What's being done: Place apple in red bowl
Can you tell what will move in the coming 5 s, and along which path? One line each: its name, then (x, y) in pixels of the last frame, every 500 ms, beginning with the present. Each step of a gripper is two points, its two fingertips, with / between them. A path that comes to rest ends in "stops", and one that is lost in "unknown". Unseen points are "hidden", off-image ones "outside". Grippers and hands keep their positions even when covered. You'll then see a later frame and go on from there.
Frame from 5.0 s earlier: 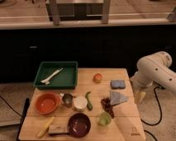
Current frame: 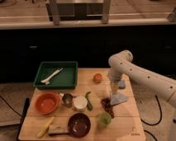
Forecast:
robot's right gripper: (111, 93)/(105, 78) (110, 92)/(104, 77) (108, 91)/(102, 76) (107, 90)/(101, 75) (106, 89)/(99, 74) (105, 87)/(98, 73) (104, 86)/(97, 72) (103, 85)/(96, 72) (103, 85)/(95, 72) (102, 86)/(94, 73) (102, 86)/(93, 73)

